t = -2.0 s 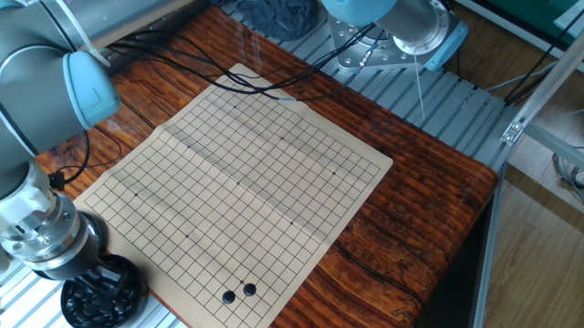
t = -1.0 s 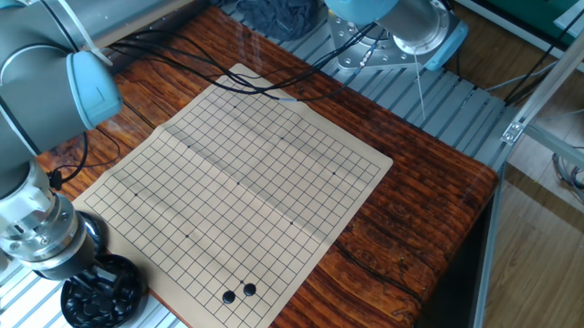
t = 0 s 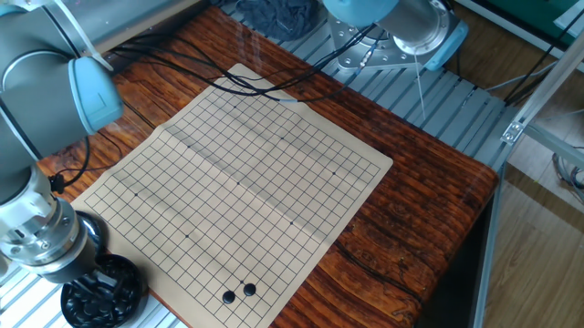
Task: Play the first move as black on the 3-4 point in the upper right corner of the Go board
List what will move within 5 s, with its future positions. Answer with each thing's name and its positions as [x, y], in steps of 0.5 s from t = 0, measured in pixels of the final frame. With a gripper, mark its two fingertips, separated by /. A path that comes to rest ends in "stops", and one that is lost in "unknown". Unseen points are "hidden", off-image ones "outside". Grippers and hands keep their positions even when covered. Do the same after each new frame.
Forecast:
gripper: [113, 301]/[95, 293] [116, 302]/[99, 295] [115, 301]/[98, 293] [113, 298]/[95, 291] [111, 299]/[94, 292] [112, 300]/[94, 293] [115, 302]/[98, 295] [112, 303]/[103, 299] [111, 302]/[104, 298] [107, 295]/[100, 292] [96, 290]/[89, 287]

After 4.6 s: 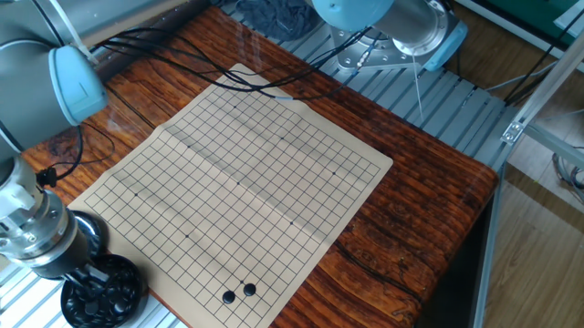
gripper: [104, 293]/[97, 290] [93, 290]/[86, 287] [94, 289]/[78, 283] [97, 291]/[79, 285] [101, 295]/[82, 290] [102, 299]/[83, 294] [99, 309]/[80, 304] [100, 315]/[81, 310] stops

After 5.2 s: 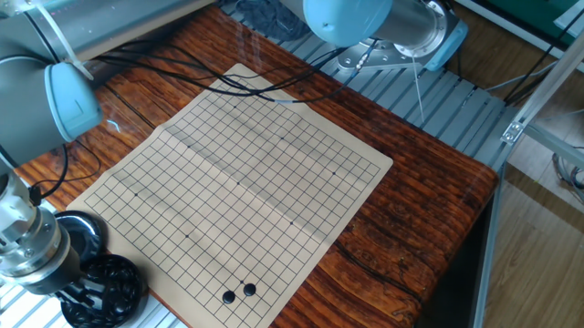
black Go stone: [91, 309] [91, 309] [91, 309] [91, 309] [90, 308] [89, 305] [89, 299] [89, 297] [88, 294] [86, 288] [87, 281]
gripper: [102, 312]/[81, 307] [100, 309]/[79, 304] [98, 310]/[77, 305] [97, 312]/[79, 307] [97, 312]/[81, 308] [98, 309]/[84, 305] [99, 303]/[89, 300] [98, 300]/[92, 299] [97, 297]/[93, 296] [92, 288]/[91, 288] [93, 279]/[92, 278]

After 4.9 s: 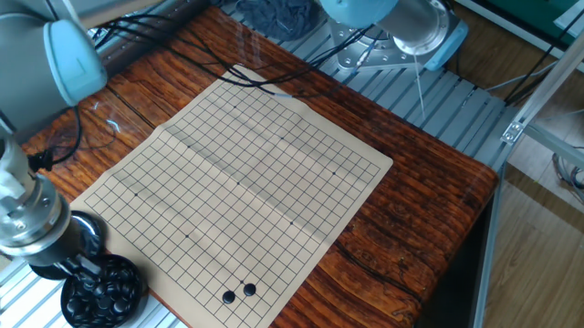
black Go stone: [85, 282] [95, 281] [108, 278] [110, 276] [112, 273] [139, 256] [172, 247] [175, 244] [181, 239] [195, 228] [218, 216]
gripper: [91, 281]/[90, 280] [100, 276]/[100, 276] [116, 273]/[116, 272] [116, 267]/[115, 267] [112, 263]/[111, 263] [141, 248]/[140, 248] [172, 243]/[171, 242] [179, 240]/[178, 240] [176, 237]/[175, 236] [199, 221]/[198, 221] [222, 215]/[222, 214]

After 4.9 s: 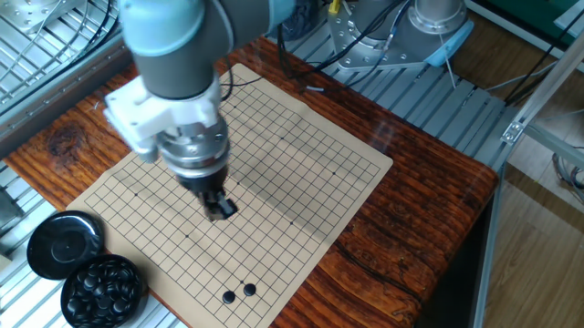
black Go stone: [214, 217] [230, 213] [232, 209] [235, 203] [249, 193] [269, 187] [275, 185] [281, 182] [292, 177] [303, 171] [318, 171]
gripper: [212, 216]/[211, 216] [231, 213]/[231, 213] [231, 209]/[230, 208] [227, 208]/[227, 208] [245, 195]/[244, 195] [269, 187]/[268, 186] [278, 185]/[277, 185] [275, 183]/[274, 183] [283, 177]/[282, 176] [300, 169]/[300, 168] [318, 172]/[318, 171]

